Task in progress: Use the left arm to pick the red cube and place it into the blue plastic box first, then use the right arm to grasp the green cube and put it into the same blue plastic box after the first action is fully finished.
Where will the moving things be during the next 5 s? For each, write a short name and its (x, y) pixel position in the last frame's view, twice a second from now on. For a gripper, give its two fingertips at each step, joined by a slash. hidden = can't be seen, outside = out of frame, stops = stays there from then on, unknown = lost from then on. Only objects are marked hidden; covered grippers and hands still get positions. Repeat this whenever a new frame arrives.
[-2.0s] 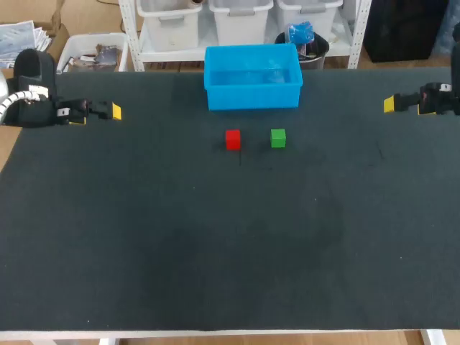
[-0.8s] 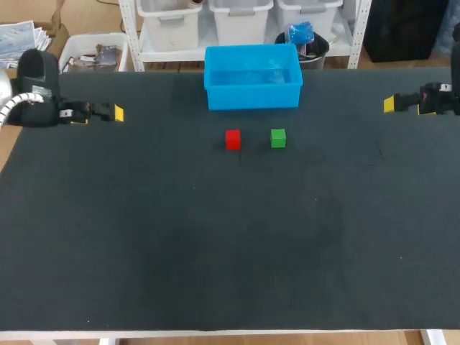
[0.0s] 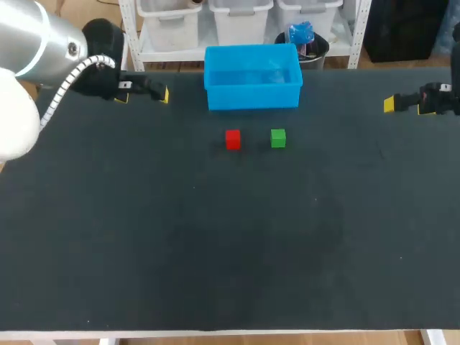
left gripper: (167, 97)/(127, 99) (188, 101)/(146, 102) (221, 96)/(178, 96) (226, 95)/(182, 94) (238, 102)/(193, 102) (246, 109)/(201, 110) (252, 116)/(208, 117) (255, 128)/(213, 129) (256, 138)/(215, 138) (252, 142)/(211, 144) (247, 146)/(218, 147)

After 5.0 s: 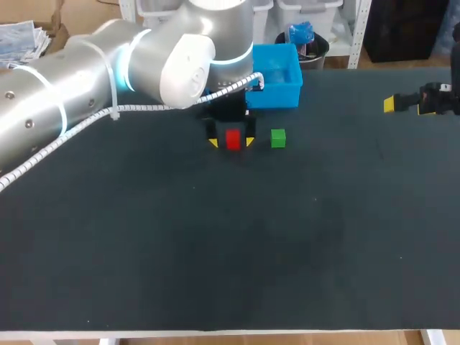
red cube: (233, 139) (233, 136) (231, 101) (229, 67) (227, 55) (224, 58) (221, 61) (220, 52) (226, 40) (230, 37) (233, 46)
left gripper: (247, 146)/(218, 147) (241, 144)/(225, 144) (240, 111)/(223, 110) (238, 77)/(222, 75) (235, 65)/(221, 62) (230, 67)/(220, 62) (226, 68)/(220, 63) (224, 60)/(218, 55) (231, 48)/(225, 43) (235, 45)/(229, 41) (238, 53)/(231, 49)

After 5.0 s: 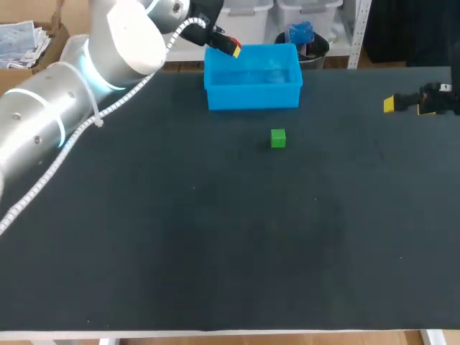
red cube: (233, 46) (234, 56) (236, 67) (238, 84) stops
left gripper: (238, 53)/(231, 49) (239, 62)/(233, 58) (242, 69)/(233, 65) (249, 68)/(226, 61) (251, 54)/(222, 46) (243, 53)/(213, 40) (233, 68)/(206, 49) (219, 99)/(192, 76) (203, 121)/(177, 97) (192, 125)/(167, 103) (189, 127)/(165, 104)
right gripper: (385, 106)/(418, 111) (385, 106)/(418, 111) (385, 106)/(418, 111) (385, 106)/(418, 111) (385, 106)/(418, 111) (385, 106)/(418, 111) (385, 106)/(418, 111) (385, 106)/(418, 111) (385, 106)/(418, 111) (385, 106)/(418, 111) (371, 107)/(407, 110)

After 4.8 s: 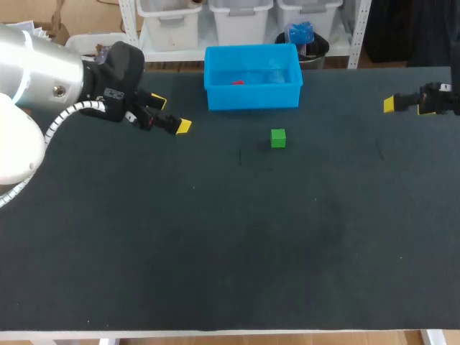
right gripper: (385, 106)/(418, 111) (352, 108)/(390, 109) (319, 109)/(361, 108) (318, 112)/(362, 108) (296, 122)/(341, 119) (270, 127)/(316, 124) (267, 129)/(312, 127) (264, 132)/(307, 130) (260, 140)/(301, 138) (260, 142)/(300, 140) (271, 145)/(292, 143)

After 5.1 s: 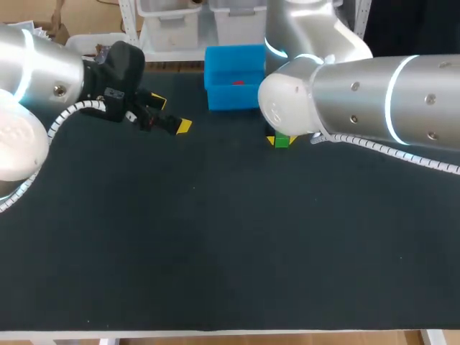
green cube: (282, 139) (281, 128) (281, 91) (284, 75) (286, 77) (287, 75) hidden hidden hidden hidden hidden
right gripper: (274, 145)/(290, 144) (272, 135)/(289, 134) (272, 98)/(290, 97) (274, 82)/(292, 82) (276, 83)/(294, 82) (277, 80)/(295, 79) (273, 72)/(291, 72) (270, 65)/(287, 64) (268, 70)/(285, 69) (270, 77)/(286, 76) (266, 78)/(293, 78)

